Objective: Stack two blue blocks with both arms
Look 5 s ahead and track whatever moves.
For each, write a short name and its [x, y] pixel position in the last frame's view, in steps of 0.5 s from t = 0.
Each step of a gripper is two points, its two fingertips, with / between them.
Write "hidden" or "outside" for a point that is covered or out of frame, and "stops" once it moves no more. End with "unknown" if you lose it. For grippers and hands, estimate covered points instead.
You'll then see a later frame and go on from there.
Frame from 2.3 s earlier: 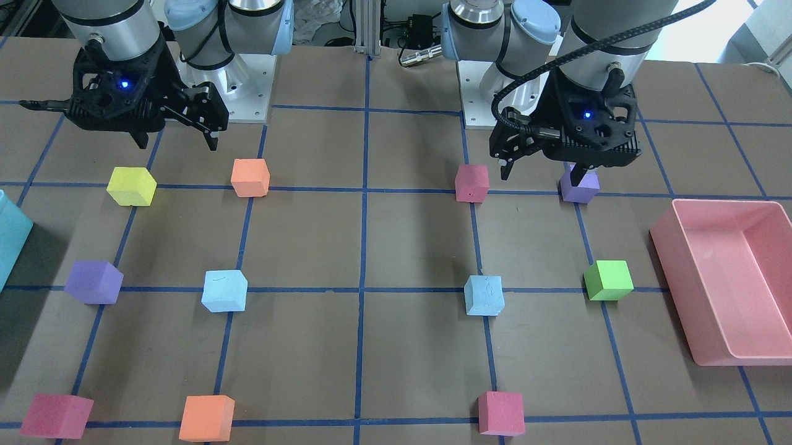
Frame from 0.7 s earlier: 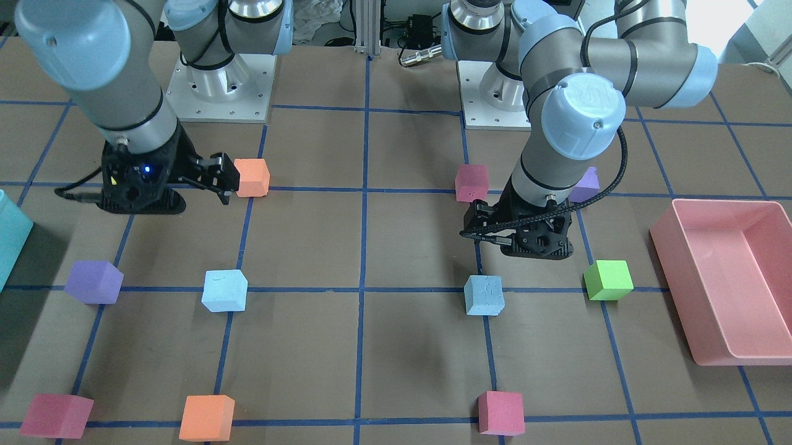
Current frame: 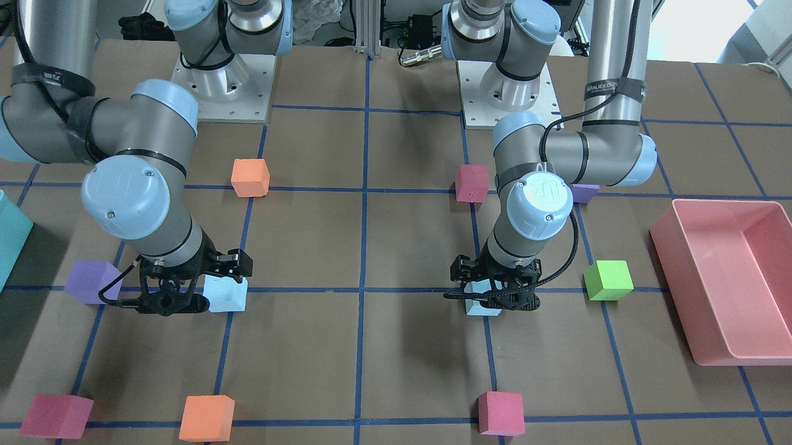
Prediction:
light blue block: [224, 290] [224, 290] [224, 291] [231, 297] [269, 328] [307, 359] [343, 388] [350, 389] [356, 390] stops
light blue block: [484, 295] [484, 295] [484, 295] [484, 296] [488, 302] [492, 308] [495, 315] [499, 330] [502, 344] [502, 348] [477, 351]
robot's left gripper: [508, 286]/[464, 283] [502, 295]/[461, 295] [494, 301]/[468, 301] [495, 302]/[469, 301] [499, 307]/[473, 306] [506, 310]/[479, 309] [510, 322]/[482, 322] [514, 339]/[486, 339] [517, 350]/[487, 350] [517, 351]/[487, 351] [504, 348]/[475, 347]
robot's right gripper: [238, 276]/[186, 277] [243, 288]/[194, 289] [244, 289]/[203, 290] [235, 298]/[206, 298] [275, 335]/[242, 333] [339, 376]/[309, 372] [359, 383]/[331, 379] [365, 387]/[336, 384] [370, 387]/[342, 384] [379, 387]/[332, 383] [347, 359]/[291, 352]

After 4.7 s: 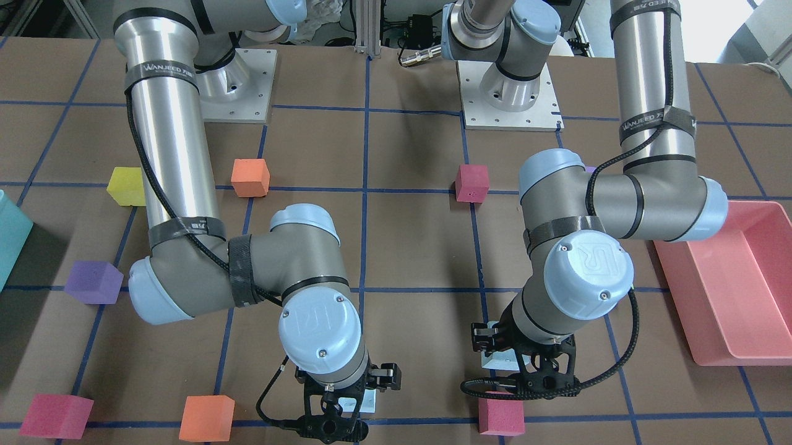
light blue block: [502, 349] [465, 352] [427, 360] [385, 376] [357, 387] stops
robot's left gripper: [516, 351]/[487, 350] [490, 347]/[460, 347] [441, 358]/[411, 360] [399, 373]/[369, 377] [376, 381]/[345, 385] [372, 383]/[342, 386] [372, 385]/[342, 388] [375, 387]/[345, 390] [374, 386]/[343, 389] [378, 384]/[331, 389] [410, 361]/[350, 364]
robot's right gripper: [378, 383]/[326, 379] [322, 340]/[264, 332] [252, 256]/[192, 251] [232, 186]/[175, 182] [232, 175]/[174, 171] [224, 159]/[166, 153] [218, 157]/[159, 153] [215, 151]/[156, 147] stops

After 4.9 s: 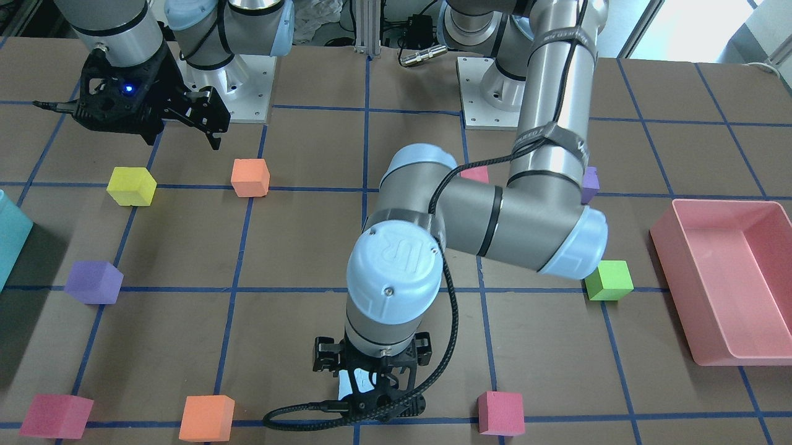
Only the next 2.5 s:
robot's left gripper: [400, 366]/[342, 370] [516, 311]/[449, 307] [594, 204]/[524, 195] [570, 154]/[508, 145] [577, 162]/[514, 156] [584, 178]/[520, 175]

